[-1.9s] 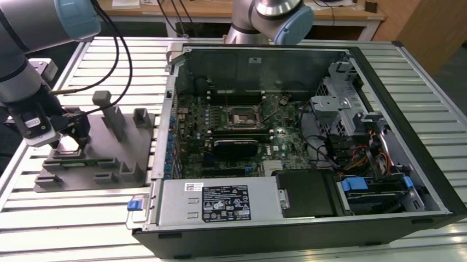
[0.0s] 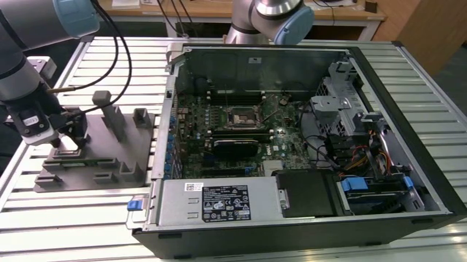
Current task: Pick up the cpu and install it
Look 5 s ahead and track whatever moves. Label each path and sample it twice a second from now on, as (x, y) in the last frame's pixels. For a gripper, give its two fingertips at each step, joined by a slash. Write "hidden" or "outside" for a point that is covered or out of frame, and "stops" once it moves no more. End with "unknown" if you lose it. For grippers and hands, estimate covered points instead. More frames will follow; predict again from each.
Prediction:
silver square CPU: (70, 145) (70, 145) (70, 145) (70, 145) (70, 145) (70, 145) (70, 145) (70, 145) (68, 142) (64, 137) (58, 132)
gripper: (83, 147)/(64, 148) (83, 147)/(64, 148) (84, 147)/(64, 148) (85, 147)/(62, 148) (85, 147)/(62, 148) (85, 147)/(62, 148) (85, 147)/(62, 148) (83, 147)/(64, 148) (82, 145)/(62, 146) (78, 141)/(58, 142) (75, 136)/(54, 137)

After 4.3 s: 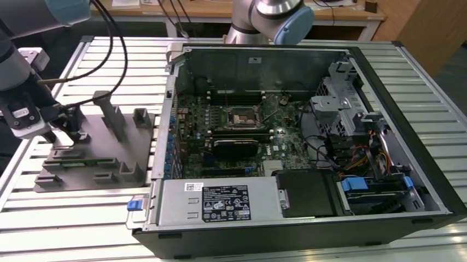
silver square CPU: (66, 140) (60, 134) (55, 128) (50, 122) (44, 116) (36, 108) (29, 99) (21, 91) (14, 83) (7, 74) (8, 74)
gripper: (80, 143)/(60, 144) (76, 138)/(56, 139) (72, 133)/(51, 134) (68, 128)/(46, 128) (63, 122)/(40, 122) (57, 114)/(34, 115) (51, 106)/(26, 107) (44, 98)/(19, 99) (38, 91)/(12, 91) (32, 83)/(5, 84) (31, 81)/(4, 82)

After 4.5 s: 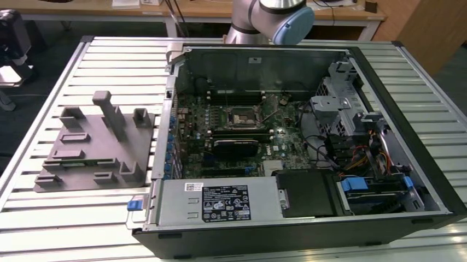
silver square CPU: (7, 74) (8, 74) (8, 74) (9, 74) (11, 74) (13, 74) (16, 74) (18, 74) (21, 74) (23, 74) (26, 74)
gripper: (32, 83)/(5, 84) (31, 81)/(4, 82) (31, 81)/(3, 82) (33, 81)/(5, 82) (35, 81)/(8, 82) (38, 81)/(10, 82) (40, 81)/(12, 82) (42, 81)/(14, 82) (45, 81)/(18, 82) (47, 81)/(20, 82) (49, 81)/(22, 82)

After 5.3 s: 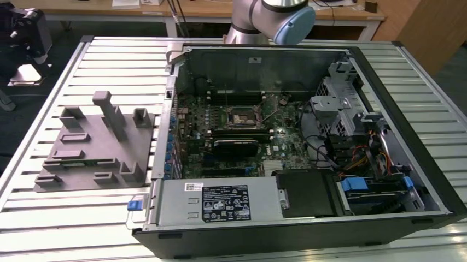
silver square CPU: (27, 74) (29, 74) (31, 74) (33, 74) (35, 74) (37, 74) (39, 74) (41, 74) (43, 74) (45, 74) (47, 74)
gripper: (50, 81)/(23, 82) (52, 81)/(25, 82) (54, 81)/(27, 81) (56, 81)/(29, 81) (58, 81)/(31, 81) (59, 81)/(32, 81) (61, 81)/(34, 81) (63, 81)/(36, 81) (65, 81)/(38, 81) (67, 81)/(40, 81) (69, 81)/(42, 81)

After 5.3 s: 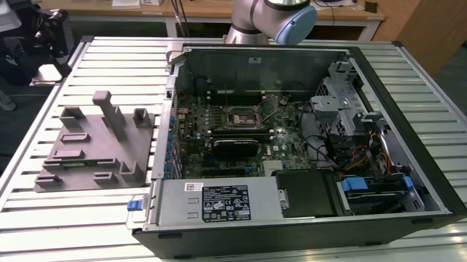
silver square CPU: (48, 74) (50, 74) (53, 74) (55, 74) (57, 74) (59, 74) (61, 74) (63, 74) (65, 74) (68, 74) (70, 74)
gripper: (70, 81)/(43, 81) (71, 81)/(45, 81) (74, 81)/(47, 81) (76, 81)/(49, 81) (77, 81)/(51, 81) (79, 81)/(52, 81) (81, 81)/(54, 81) (83, 81)/(56, 81) (85, 81)/(58, 81) (88, 81)/(61, 81) (90, 81)/(63, 81)

